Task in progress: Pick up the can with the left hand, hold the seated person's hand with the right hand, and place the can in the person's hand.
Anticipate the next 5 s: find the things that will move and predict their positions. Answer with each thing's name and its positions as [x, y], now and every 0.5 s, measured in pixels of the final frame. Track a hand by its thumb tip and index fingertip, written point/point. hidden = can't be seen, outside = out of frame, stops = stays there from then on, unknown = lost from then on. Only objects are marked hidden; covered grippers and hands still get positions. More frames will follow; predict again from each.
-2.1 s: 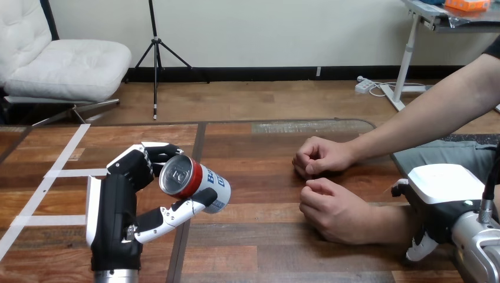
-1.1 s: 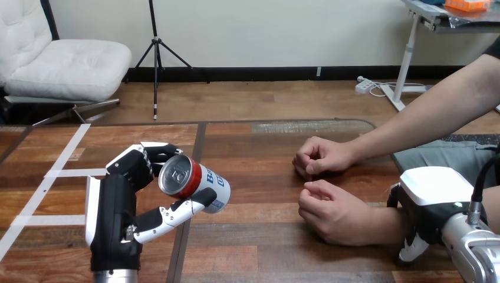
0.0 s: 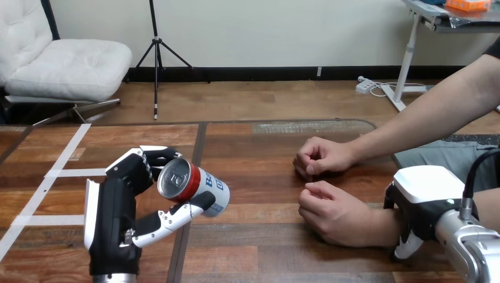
red and white drink can: [194, 187] [193, 189] [192, 191] [191, 192] [190, 190] [188, 188] [185, 187] stops
left robot hand: [212, 196]/[180, 155] [212, 198]/[179, 157] [211, 200]/[178, 160] [210, 202]/[177, 161] [209, 199]/[176, 158] [207, 197]/[173, 156] stops
right robot hand: [395, 258]/[387, 207] [392, 255]/[386, 205] [390, 252]/[386, 204] [388, 249]/[384, 201] [387, 246]/[382, 198] [386, 243]/[380, 195] [385, 241]/[379, 194] [384, 239]/[378, 194] stops
human hand (nearer the camera) on the left: [305, 185]/[304, 199] [307, 184]/[304, 197] [308, 183]/[305, 196] [309, 181]/[305, 195] [306, 180]/[303, 194] [304, 179]/[302, 193] [303, 178]/[299, 192] [302, 177]/[295, 190] [301, 176]/[289, 188] [300, 174]/[281, 187] [300, 172]/[275, 187]

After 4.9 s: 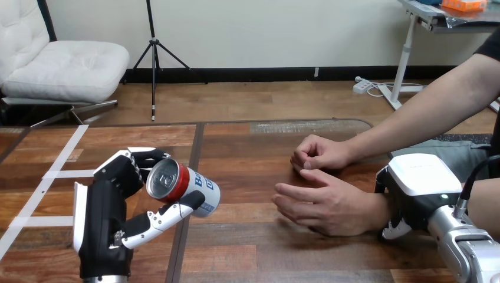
red and white drink can: [184, 188] [184, 188] [184, 189] [185, 189] [185, 188] [185, 187] [187, 186] [195, 185] [216, 177] [252, 171] [277, 163]
left robot hand: [203, 196]/[170, 156] [203, 197]/[170, 156] [203, 197]/[171, 157] [204, 198]/[172, 158] [205, 198]/[172, 157] [205, 196]/[172, 155] [207, 195]/[174, 154] [215, 194]/[183, 152] [234, 186]/[206, 144] [273, 182]/[247, 136] [300, 177]/[276, 127]
right robot hand: [382, 236]/[378, 193] [384, 239]/[381, 195] [384, 241]/[382, 197] [383, 245]/[381, 200] [379, 237]/[377, 192] [371, 224]/[371, 177] [366, 213]/[366, 165] stops
human hand (nearer the camera) on the left: [300, 172]/[275, 187] [301, 173]/[277, 188] [300, 176]/[277, 192] [296, 179]/[271, 200] [286, 173]/[259, 205] [275, 160]/[246, 204] [266, 151]/[237, 203] [264, 152]/[237, 210] [263, 151]/[236, 208] [264, 153]/[240, 208] [268, 154]/[251, 202]

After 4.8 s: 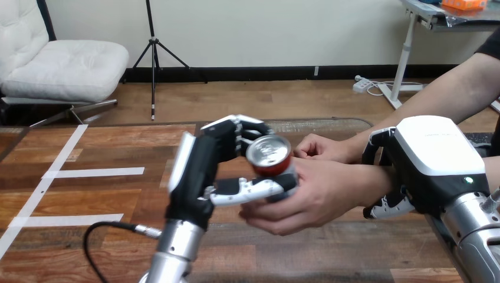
red and white drink can: [273, 167] [284, 159] [289, 160] [290, 160] [290, 159] [289, 159] [288, 158] [286, 158] [280, 153] [278, 149] [280, 153]
left robot hand: [296, 180]/[271, 131] [307, 174]/[284, 123] [312, 175]/[290, 124] [313, 175]/[291, 124] [313, 175]/[291, 123] [312, 174]/[291, 123] [312, 174]/[290, 122] [309, 174]/[287, 120] [304, 187]/[284, 109] [302, 195]/[274, 96] [302, 202]/[278, 101]
right robot hand: [366, 213]/[365, 164] [366, 213]/[365, 163] [358, 213]/[354, 163] [348, 215]/[342, 160] [344, 216]/[339, 159] [343, 217]/[337, 159] [341, 216]/[335, 159] [339, 217]/[333, 160] [334, 218]/[329, 159] [331, 219]/[325, 156] [330, 224]/[319, 156]
human hand (nearer the camera) on the left: [264, 155]/[242, 208] [273, 154]/[265, 194] [278, 155]/[268, 193] [279, 155]/[268, 193] [279, 155]/[268, 193] [278, 155]/[267, 193] [277, 154]/[266, 192] [277, 153]/[264, 191] [281, 145]/[257, 169] [282, 138]/[255, 159] [284, 143]/[256, 163]

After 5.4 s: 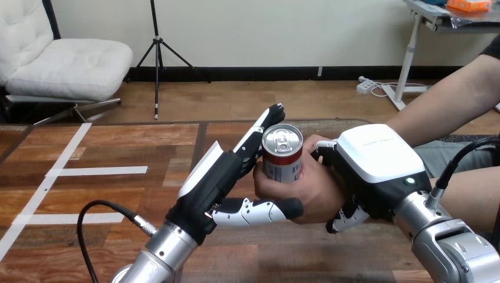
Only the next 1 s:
right robot hand: [329, 228]/[314, 156] [328, 226]/[310, 150] [327, 224]/[307, 145]

